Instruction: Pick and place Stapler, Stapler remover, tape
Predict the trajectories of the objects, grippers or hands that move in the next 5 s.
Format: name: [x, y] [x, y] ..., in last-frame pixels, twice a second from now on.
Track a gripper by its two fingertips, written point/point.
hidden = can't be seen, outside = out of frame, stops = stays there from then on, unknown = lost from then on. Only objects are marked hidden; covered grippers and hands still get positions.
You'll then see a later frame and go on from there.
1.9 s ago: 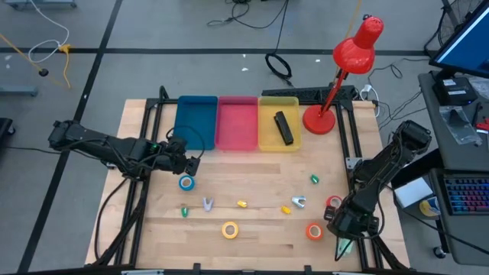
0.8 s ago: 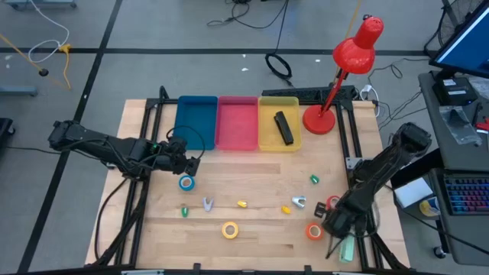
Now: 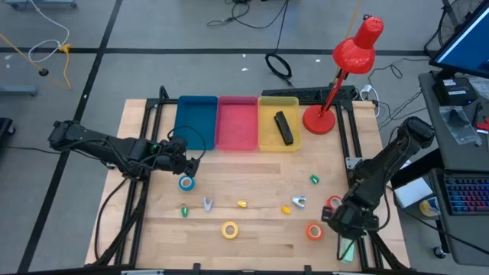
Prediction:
mint green stapler: [347, 248] [347, 248] [347, 248] [347, 248] [347, 248] [355, 242] [324, 213] [293, 184] [274, 152] [266, 126] [265, 114]
robot's left gripper: [187, 150]/[201, 160] [187, 150]/[201, 161] [188, 150]/[201, 161] [188, 150]/[201, 161] [187, 149]/[201, 160] [191, 149]/[203, 160] [193, 149]/[206, 160] [196, 149]/[208, 160] [196, 147]/[208, 159] [196, 145]/[208, 157] [195, 138]/[206, 153]
robot's right gripper: [352, 233]/[346, 231] [354, 246]/[347, 244] [358, 248]/[346, 243] [360, 248]/[348, 243] [350, 243]/[341, 236] [343, 235]/[339, 231] [329, 222]/[326, 217] [293, 190]/[292, 184] [270, 154]/[273, 150] [268, 118]/[272, 117] [262, 114]/[267, 113]

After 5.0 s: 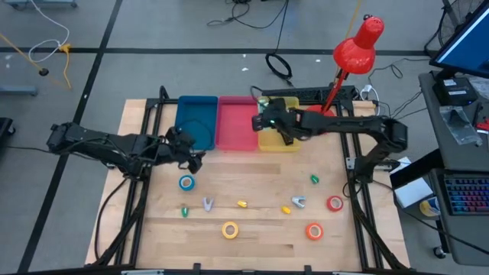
mint green stapler: [265, 114] [270, 119] [272, 123] [271, 127] [272, 132] [271, 134] [269, 133] stops
robot's right gripper: [263, 114]/[268, 113] [270, 119]/[275, 119] [270, 123]/[275, 122] [269, 126]/[274, 126] [270, 130]/[275, 130] [266, 135]/[271, 135] [265, 132]/[270, 133] [264, 132]/[270, 133] [263, 131]/[271, 132] [262, 125]/[272, 126] [272, 129]/[279, 126]

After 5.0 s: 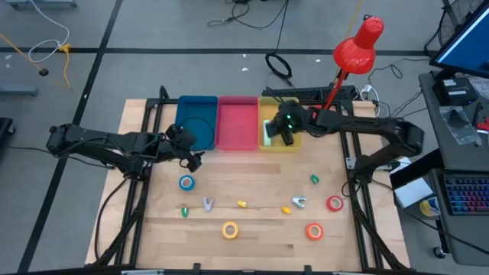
robot's left gripper: [195, 136]/[206, 151] [195, 136]/[206, 151] [196, 139]/[207, 152] [199, 151]/[202, 165] [194, 151]/[194, 166] stops
robot's right gripper: [270, 127]/[277, 125] [305, 153]/[310, 148] [315, 156]/[320, 151] [318, 157]/[323, 152] [328, 168]/[334, 162] [333, 177]/[341, 170] [333, 177]/[341, 170] [331, 178]/[342, 169] [329, 178]/[340, 168] [320, 177]/[332, 168] [314, 180]/[326, 172]

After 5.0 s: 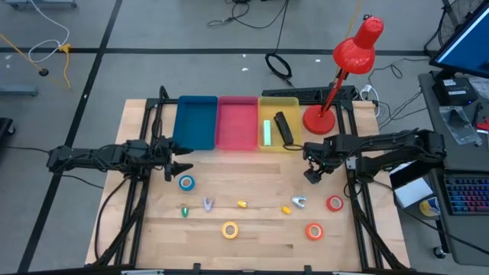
green staple remover: hidden hidden hidden [312, 177] hidden hidden hidden hidden [275, 142] stops
robot's right gripper: [314, 180]/[326, 172] [311, 181]/[322, 176] [314, 178]/[321, 175] [315, 178]/[318, 177] [285, 159]/[287, 158] [273, 132]/[275, 132] [272, 134]/[273, 133] [273, 137]/[277, 134] [275, 159]/[276, 155] [291, 197]/[289, 193] [288, 213]/[287, 209]

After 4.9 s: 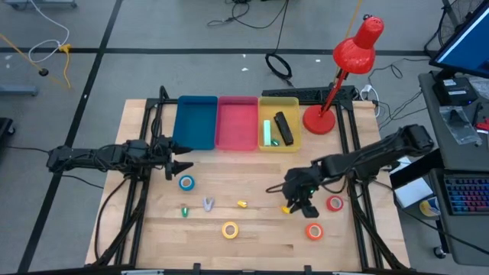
robot's right gripper: [290, 212]/[288, 208] [287, 211]/[287, 208] [287, 210]/[287, 209] [284, 212]/[286, 204] [283, 213]/[285, 205] [285, 212]/[288, 204] [285, 211]/[288, 205] [278, 198]/[279, 196] [277, 134]/[279, 132] [286, 108]/[288, 107] [287, 109]/[291, 108]

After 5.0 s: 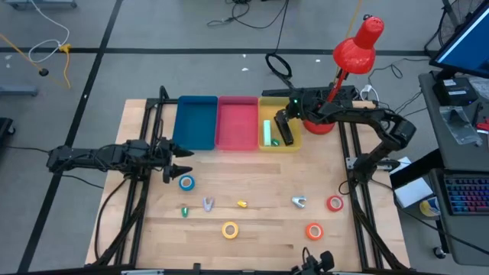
robot's left gripper: [195, 155]/[194, 169] [195, 155]/[194, 169] [195, 155]/[194, 169] [195, 153]/[193, 167] [195, 154]/[192, 168] [192, 172]/[193, 185] [179, 198]/[189, 207] [178, 200]/[189, 211] [178, 207]/[188, 220] [185, 208]/[195, 220] [175, 206]/[190, 214]
robot's right gripper: [287, 109]/[291, 108] [281, 109]/[287, 108] [274, 137]/[275, 135] [291, 139]/[293, 137] [300, 149]/[300, 147] [307, 149]/[307, 147] [310, 147]/[311, 146] stops

